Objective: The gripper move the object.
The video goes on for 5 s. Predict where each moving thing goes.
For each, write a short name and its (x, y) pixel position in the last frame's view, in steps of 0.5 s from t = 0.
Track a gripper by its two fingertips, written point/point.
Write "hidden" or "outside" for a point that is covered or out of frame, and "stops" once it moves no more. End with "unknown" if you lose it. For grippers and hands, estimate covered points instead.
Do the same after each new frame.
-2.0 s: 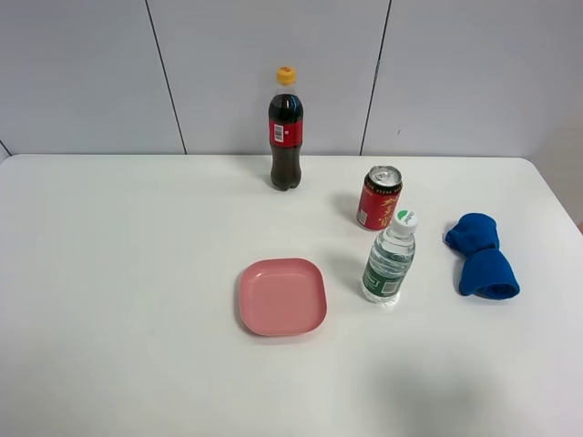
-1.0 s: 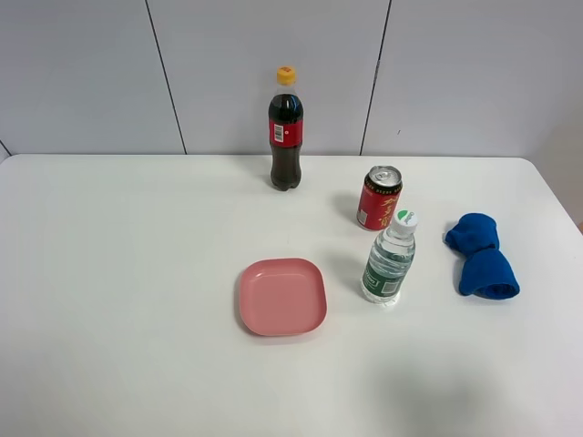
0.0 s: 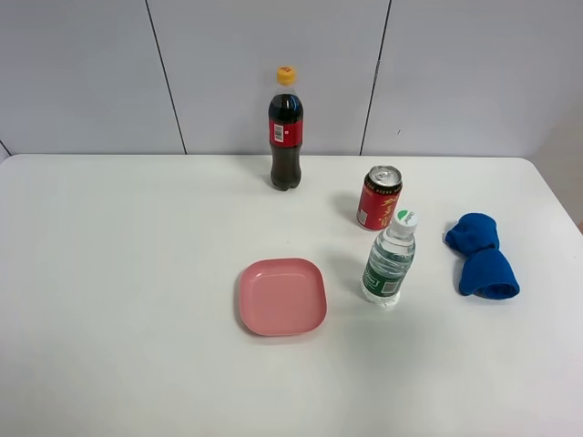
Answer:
black robot gripper: outside (463, 107)/(465, 98) (338, 118)/(342, 112) (309, 140)/(313, 135) (292, 145)/(296, 141) (286, 142)/(291, 138) (280, 147)/(285, 144) (273, 147)/(288, 143) (271, 142)/(291, 140) (260, 134)/(295, 128) (252, 134)/(298, 125)

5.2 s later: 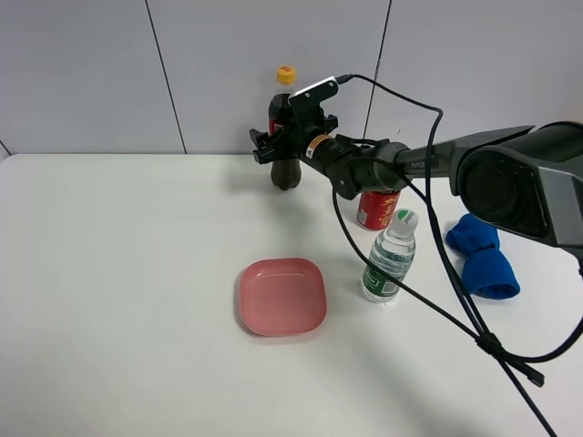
cola bottle with yellow cap: (286, 131) (283, 131) (281, 120) (270, 75) (306, 56) (386, 62) (444, 71) hidden hidden hidden (571, 289)
black robot gripper: (251, 136)/(298, 127) (260, 134)/(293, 128) (256, 123)/(290, 116) (239, 72)/(281, 65) (265, 34)/(322, 24) (332, 17)/(414, 3) (425, 52)/(508, 34) (537, 128)/(570, 119) outside (570, 240)/(581, 248) (543, 229)/(581, 237)

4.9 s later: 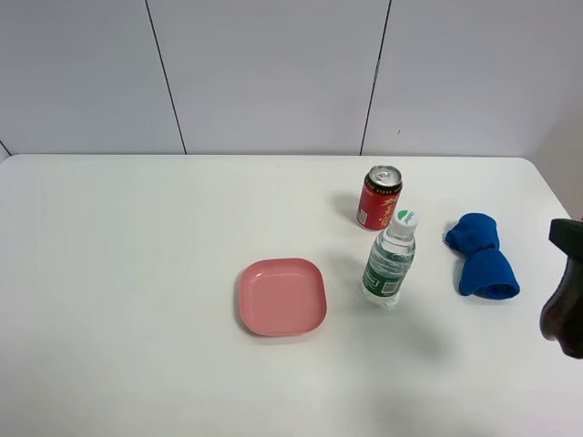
cola bottle with yellow cap: (573, 302) (564, 245) (551, 192) (525, 164) (497, 151) (476, 149) (469, 143) (473, 141) (473, 146) (468, 148) (467, 148)
black robot gripper: (551, 230)/(581, 239) (520, 220)/(581, 226) (500, 188)/(572, 191) (477, 168)/(543, 171) (456, 154)/(514, 156) (442, 150)/(493, 152) (439, 143)/(488, 145) (445, 139)/(492, 142) (447, 143)/(493, 146) stops

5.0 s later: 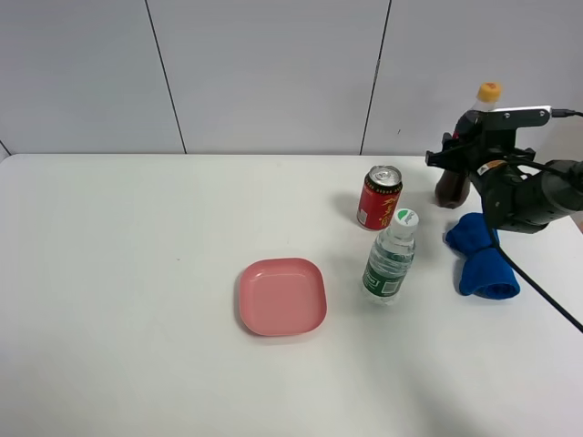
black robot gripper: (445, 141)/(489, 146) (440, 128)/(507, 133) (436, 121)/(518, 125) (449, 86)/(535, 89) (479, 32)/(569, 32) (528, 24)/(581, 18) outside outside outside outside outside

